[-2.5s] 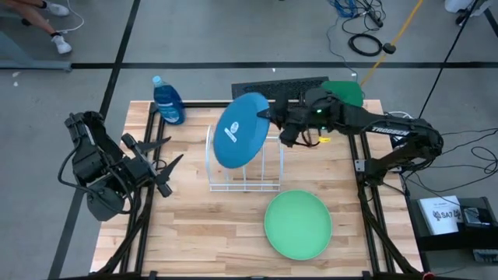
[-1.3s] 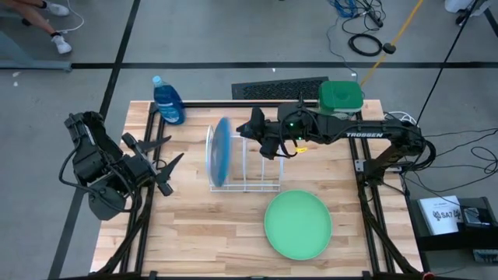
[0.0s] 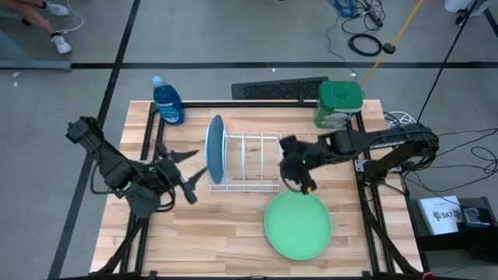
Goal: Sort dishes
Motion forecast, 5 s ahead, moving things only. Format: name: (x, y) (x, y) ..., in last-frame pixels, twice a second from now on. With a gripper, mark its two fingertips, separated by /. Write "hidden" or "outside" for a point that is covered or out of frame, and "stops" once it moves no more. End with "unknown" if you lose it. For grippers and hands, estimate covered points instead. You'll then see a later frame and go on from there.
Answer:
light green plate: (298, 225) (298, 225) (298, 225) (298, 225) (303, 223) (302, 223) (299, 221) (293, 218) (276, 206) (249, 171) (244, 161)
robot's left gripper: (199, 149)/(208, 164) (226, 170)/(233, 188) (227, 173)/(233, 191) (227, 173)/(233, 191) (226, 173)/(233, 191) (226, 173)/(233, 191) (226, 173)/(233, 191) (227, 175)/(233, 193) (227, 175)/(233, 193) (229, 183)/(234, 202) (224, 200)/(225, 222)
robot's right gripper: (284, 176)/(279, 165) (293, 198)/(289, 188) (294, 194)/(292, 184) (294, 193)/(292, 186) (292, 190)/(292, 190) (291, 190)/(291, 190) (287, 187)/(287, 187) (282, 186)/(282, 186) (274, 177)/(274, 177) (255, 151)/(255, 151) (240, 137)/(240, 137)

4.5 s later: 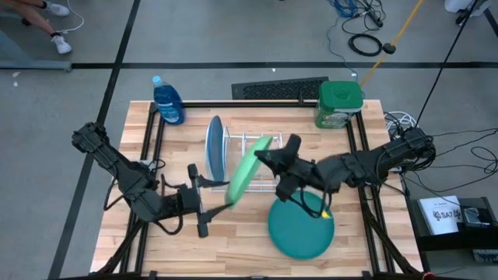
light green plate: (249, 171) (244, 161) (238, 151) (238, 148) (233, 148) (236, 152) (237, 151) (235, 154) stops
robot's left gripper: (229, 183)/(234, 202) (224, 200)/(225, 222) (210, 211)/(212, 233) (213, 198)/(217, 218) (212, 193)/(217, 213) (212, 194)/(218, 213) (214, 191)/(219, 210) (216, 188)/(221, 208) (216, 188)/(221, 208) (216, 188)/(221, 208) (222, 178)/(228, 198)
robot's right gripper: (255, 151)/(255, 151) (240, 137)/(240, 137) (241, 122)/(241, 122) (234, 113)/(234, 112) (237, 114)/(236, 114) (240, 120)/(239, 119) (243, 130)/(240, 126) (240, 140)/(235, 132) (237, 140)/(231, 129) (239, 137)/(234, 126) (264, 159)/(259, 148)

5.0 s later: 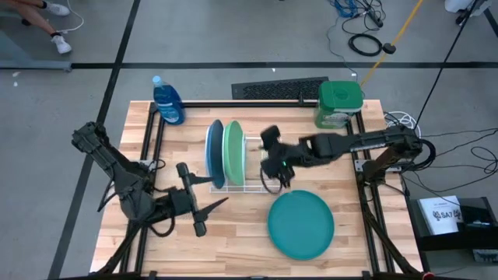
teal plate: (301, 225) (301, 225) (301, 225) (301, 225) (301, 225) (296, 232) (294, 233) (287, 223) (273, 205) (259, 181) (252, 154)
robot's left gripper: (222, 178)/(228, 198) (236, 181)/(239, 201) (235, 181)/(238, 201) (234, 176)/(238, 196) (234, 176)/(238, 196) (234, 176)/(238, 196) (234, 176)/(238, 196) (234, 176)/(238, 196) (230, 185)/(234, 205) (215, 210)/(215, 233) (213, 215)/(211, 239)
robot's right gripper: (264, 159)/(259, 148) (288, 209)/(286, 195) (285, 229)/(283, 216) (277, 212)/(272, 202) (278, 206)/(275, 199) (276, 203)/(275, 201) (278, 201)/(278, 201) (280, 187)/(279, 187) (284, 169)/(284, 168) (269, 141)/(269, 141) (258, 112)/(258, 112)

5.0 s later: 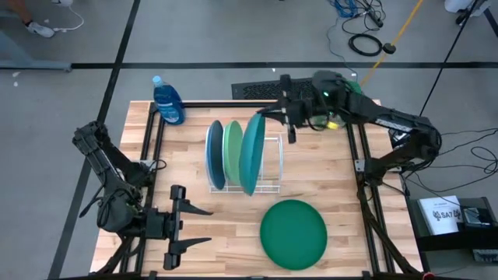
dark green plate: (293, 234) (293, 234) (293, 234) (293, 234) (293, 234) (293, 234) (293, 234) (293, 234) (289, 233) (284, 233) (280, 232)
robot's left gripper: (213, 215)/(211, 239) (212, 215)/(212, 238) (212, 211)/(213, 234) (214, 204)/(216, 225) (214, 203)/(217, 224) (214, 203)/(217, 224) (214, 199)/(217, 221) (218, 190)/(223, 211) (221, 181)/(226, 202) (224, 174)/(231, 194) (225, 175)/(231, 195)
robot's right gripper: (258, 112)/(258, 112) (248, 106)/(248, 106) (244, 112)/(244, 112) (246, 116)/(245, 115) (245, 123)/(243, 116) (250, 126)/(248, 115) (263, 133)/(262, 121) (280, 199)/(276, 190) (278, 207)/(275, 200) (276, 211)/(274, 206) (271, 209)/(271, 209)

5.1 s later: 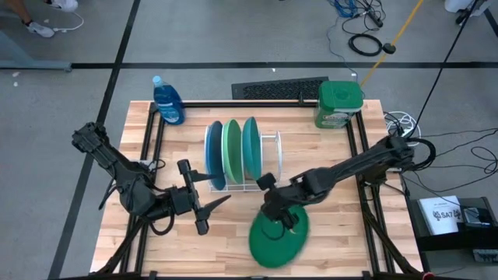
dark green plate: (279, 232) (276, 201) (271, 174) (268, 157) (274, 150) (277, 145) (272, 145) (267, 147) stops
robot's left gripper: (225, 175)/(231, 195) (217, 195)/(221, 216) (202, 243)/(196, 267) (199, 245)/(194, 269) (201, 247)/(196, 268) (216, 229)/(213, 250) (229, 217)/(225, 237) stops
robot's right gripper: (265, 207)/(265, 207) (275, 169)/(275, 169) (278, 139)/(278, 139) (267, 114)/(267, 114) (274, 107)/(274, 107) (277, 105)/(276, 105) (273, 106)/(273, 106) (265, 113)/(264, 112) (264, 115)/(262, 111) (264, 119)/(261, 112) (263, 125)/(257, 116)

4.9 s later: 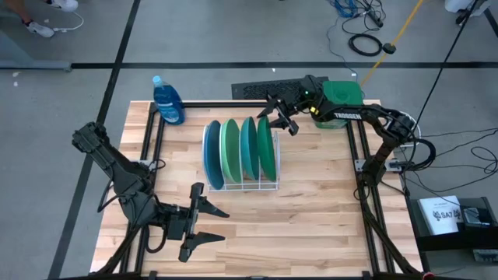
robot's left gripper: (229, 217)/(225, 238) (229, 217)/(225, 238) (229, 217)/(225, 238) (229, 217)/(225, 238) (229, 205)/(228, 226) (221, 190)/(223, 203) (208, 191)/(208, 191) (195, 175)/(195, 175) (192, 172)/(192, 172) (195, 171)/(195, 171) (200, 167)/(200, 167)
robot's right gripper: (263, 125)/(257, 117) (269, 128)/(262, 116) (270, 135)/(267, 123) (272, 137)/(269, 123) (277, 138)/(275, 123) (294, 162)/(292, 155) (303, 169)/(303, 169) (313, 171)/(313, 171) (326, 167)/(326, 167) (319, 172)/(319, 172) (320, 179)/(320, 179)

